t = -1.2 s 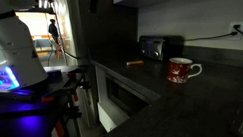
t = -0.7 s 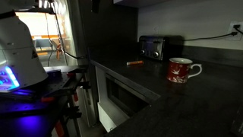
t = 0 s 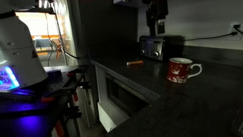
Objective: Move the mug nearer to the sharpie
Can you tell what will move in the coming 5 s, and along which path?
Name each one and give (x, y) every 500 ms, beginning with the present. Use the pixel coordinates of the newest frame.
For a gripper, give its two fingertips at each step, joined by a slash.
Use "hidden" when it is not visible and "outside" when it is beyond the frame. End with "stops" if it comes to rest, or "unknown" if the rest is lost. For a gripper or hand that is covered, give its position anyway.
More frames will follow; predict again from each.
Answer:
red patterned mug: (181, 70) (181, 70) (182, 71) (182, 71) (175, 69) (159, 65) (148, 62) (148, 61) (148, 60) stops
gripper: (162, 34)/(154, 36) (186, 61)/(182, 55) (187, 71)/(186, 63) (180, 75)/(180, 72) (176, 73)/(176, 72) (158, 65)/(158, 65) (149, 64)/(148, 63) (151, 62)/(150, 61) (151, 61)/(150, 60) (152, 60)/(151, 60) (154, 62)/(150, 60)

